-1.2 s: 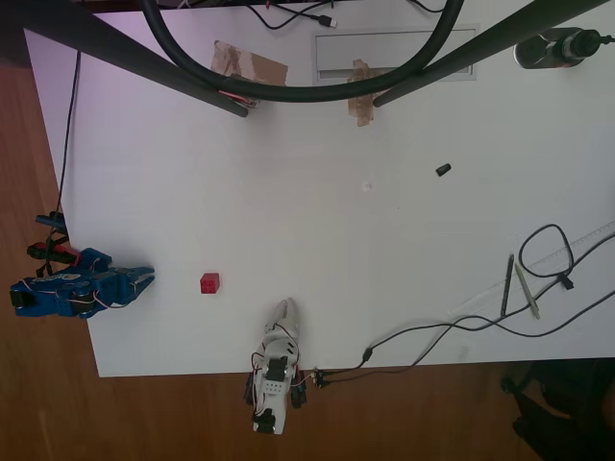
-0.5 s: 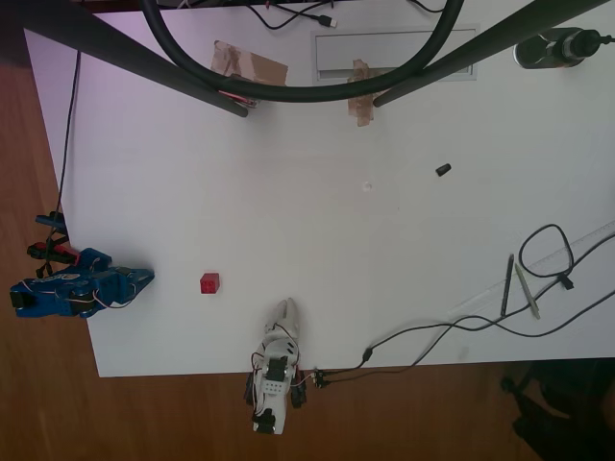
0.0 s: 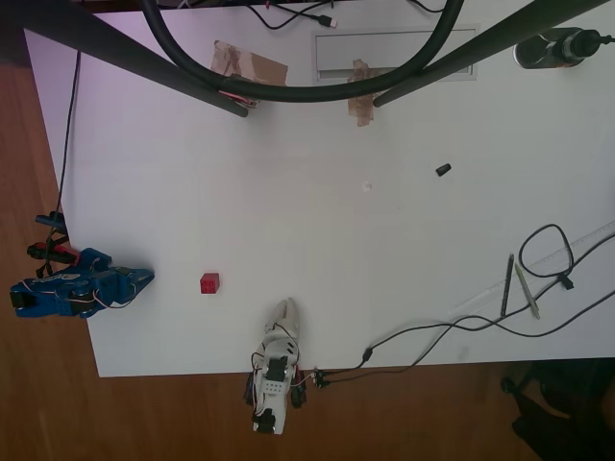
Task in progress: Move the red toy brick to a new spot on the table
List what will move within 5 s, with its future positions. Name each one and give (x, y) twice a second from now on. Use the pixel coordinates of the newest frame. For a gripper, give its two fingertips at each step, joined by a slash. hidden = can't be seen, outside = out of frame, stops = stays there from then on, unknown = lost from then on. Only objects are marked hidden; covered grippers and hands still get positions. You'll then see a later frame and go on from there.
gripper: (157, 274)/(157, 274) (157, 274)/(157, 274) (157, 274)/(157, 274) (160, 276)/(160, 276) (187, 287)/(188, 283) (203, 289)/(208, 274) (215, 289)/(221, 275) (212, 291)/(215, 277) (216, 307)/(219, 287) (215, 301)/(217, 280) (218, 299)/(220, 288)

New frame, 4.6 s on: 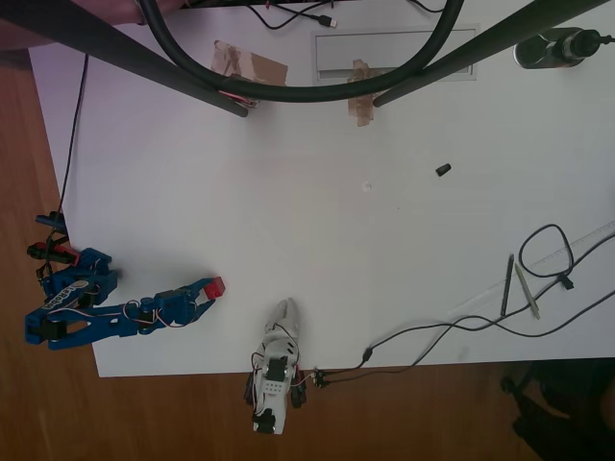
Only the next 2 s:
red toy brick: (213, 287) (215, 295) (181, 321) (146, 347) (125, 363)
gripper: (217, 302)/(219, 284) (218, 304)/(221, 293) (177, 375)/(187, 368) (120, 386)/(132, 383) (113, 376)/(128, 372)

